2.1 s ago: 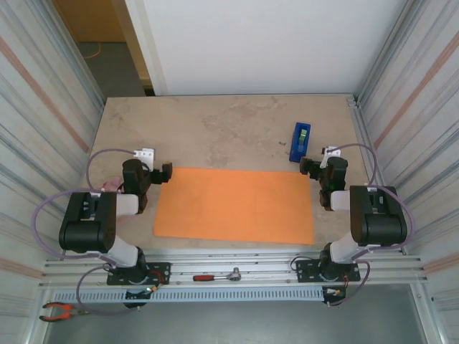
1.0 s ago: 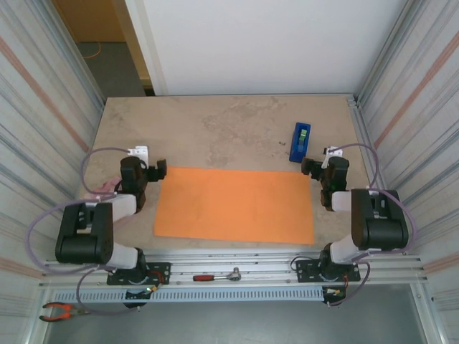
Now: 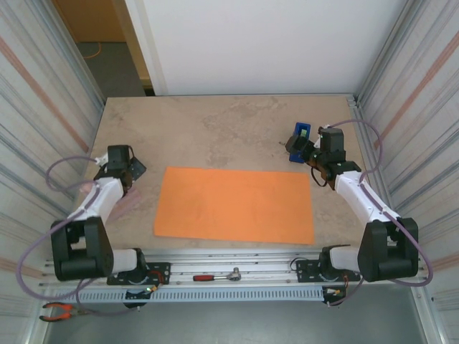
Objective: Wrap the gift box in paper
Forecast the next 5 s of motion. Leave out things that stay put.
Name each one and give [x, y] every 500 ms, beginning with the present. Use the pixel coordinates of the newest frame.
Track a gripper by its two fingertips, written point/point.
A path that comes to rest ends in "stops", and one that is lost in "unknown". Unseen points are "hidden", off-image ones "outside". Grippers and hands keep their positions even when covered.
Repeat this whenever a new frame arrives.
pink marbled gift box: [113, 196] [133, 141] [192, 136] [213, 143] [213, 143] [213, 143] [217, 143] [229, 156] [236, 188] [241, 191] [240, 191]
robot's left gripper: [116, 185]/[135, 168] [136, 132]/[155, 121] [206, 127]/[227, 124] [191, 136]/[209, 130] [188, 147]/[202, 141] [194, 146]/[205, 141] [199, 143]/[208, 140] [210, 156]/[221, 154] [218, 193]/[229, 191] [212, 187]/[224, 183] [203, 187]/[215, 181]
robot's right gripper: [291, 143]/[310, 154] [292, 150]/[312, 160] [288, 157]/[308, 167] [261, 137]/[278, 146] [227, 134]/[242, 141] [222, 139]/[235, 146] [226, 141]/[234, 146] [239, 152]/[248, 158] [245, 192]/[257, 195] [252, 178]/[270, 188] [268, 189]/[278, 194]

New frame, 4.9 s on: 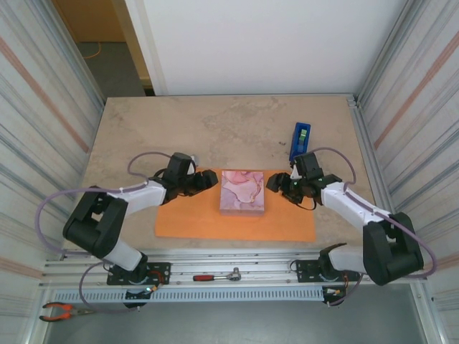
pink marbled gift box: [242, 192] [232, 187] [222, 177] [217, 166] stops
orange wrapping paper: [236, 205] [226, 199] [217, 188] [212, 178] stops
robot's left gripper: [204, 185]/[216, 180] [197, 181]/[207, 174] [181, 173]/[190, 164] [176, 158]/[187, 151] [192, 170]/[203, 164] [199, 172]/[209, 166] [200, 171]/[210, 166] [199, 176]/[210, 171] [198, 176]/[209, 170] [198, 175]/[209, 170] [193, 170]/[205, 165]
robot's right gripper: [268, 186]/[280, 193] [269, 196]/[272, 198] [252, 177]/[254, 178] [246, 159]/[257, 165] [230, 163]/[245, 168] [231, 166]/[239, 170] [234, 168]/[240, 171] [232, 168]/[238, 171] [233, 169]/[238, 172] [232, 170]/[239, 173] [252, 167]/[266, 175]

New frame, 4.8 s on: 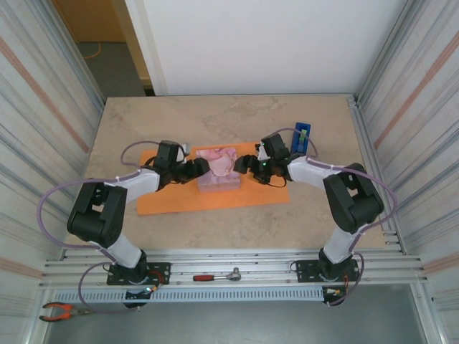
orange wrapping paper: [212, 178] [212, 178] [212, 178] [212, 178] [212, 178] [212, 178] [211, 177] [211, 177] [210, 176] [202, 176] [196, 175]
robot's left gripper: [197, 173]/[209, 168] [190, 168]/[203, 163] [188, 171]/[202, 165] [188, 171]/[202, 165] [188, 171]/[202, 165] [188, 171]/[202, 165] [188, 171]/[202, 165] [188, 170]/[203, 164] [188, 171]/[203, 165] [195, 161]/[209, 156] [209, 157]/[224, 152]
robot's right gripper: [235, 169]/[249, 176] [274, 181]/[288, 190] [274, 190]/[287, 198] [266, 187]/[279, 192] [274, 182]/[289, 189] [267, 188]/[280, 193] [261, 186]/[275, 193] [265, 165]/[276, 172] [271, 171]/[276, 173] [247, 168]/[247, 169] [230, 173]/[230, 173]

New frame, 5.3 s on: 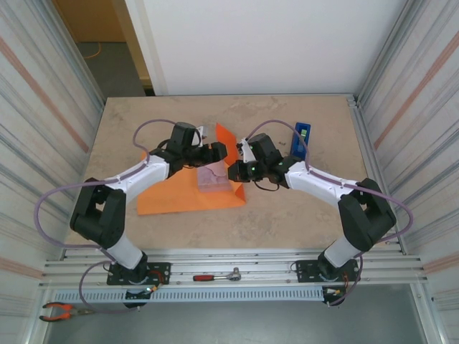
robot's left gripper: [213, 157]/[226, 153] [218, 155]/[218, 155] [210, 162]/[210, 162] [205, 162]/[207, 162] [189, 163]/[204, 157] [195, 165]/[212, 161] [197, 167]/[211, 164] [199, 166]/[210, 164] [199, 167]/[207, 165] [200, 167]/[207, 166] [191, 167]/[204, 164]
robot's right gripper: [227, 174]/[228, 174] [230, 168]/[241, 170] [228, 166]/[234, 167] [220, 170]/[222, 171] [220, 170]/[221, 170] [220, 170]/[221, 170] [219, 169]/[222, 170] [245, 156]/[251, 158] [236, 163]/[239, 164] [222, 166]/[225, 167] [223, 168]/[224, 169]

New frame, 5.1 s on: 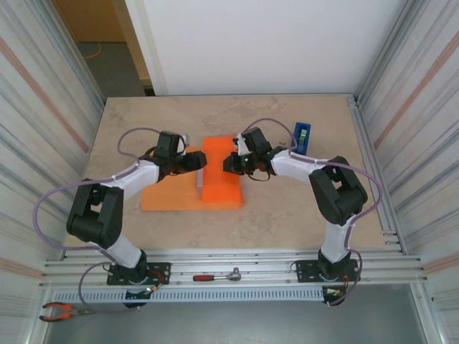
robot's left gripper: [192, 164]/[205, 161] [197, 167]/[211, 164] [199, 170]/[211, 167] [200, 170]/[211, 167] [200, 170]/[211, 167] [199, 170]/[210, 167] [164, 175]/[177, 167] [143, 196]/[154, 184] [139, 201]/[152, 189] [154, 192]/[166, 182] [152, 182]/[164, 171]
robot's right gripper: [223, 168]/[224, 169] [223, 168]/[224, 169] [228, 163]/[229, 163] [238, 150]/[238, 150] [226, 156]/[226, 156] stops

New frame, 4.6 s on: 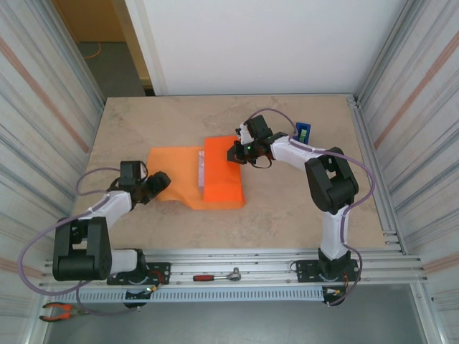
orange wrapping paper: [197, 174] [197, 174] [197, 174] [197, 174] [198, 173] [203, 172] [213, 171] [218, 172] [219, 172] [222, 172] [223, 171]
robot's left gripper: [155, 191]/[167, 181] [152, 180]/[164, 169] [150, 168]/[159, 159] [150, 173]/[155, 168] [150, 174]/[152, 172] [163, 160]/[164, 160] [197, 166]/[198, 166] [229, 168]/[229, 168] [231, 171]/[231, 171] stops
robot's right gripper: [227, 159]/[228, 159] [227, 159]/[228, 159] [227, 159]/[227, 159] [227, 159]/[227, 159] [227, 159]/[227, 159] [227, 159]/[227, 159] [226, 159]/[226, 159] [225, 160]/[225, 160] [225, 160]/[225, 160] [226, 159]/[226, 159] [239, 142]/[248, 147]

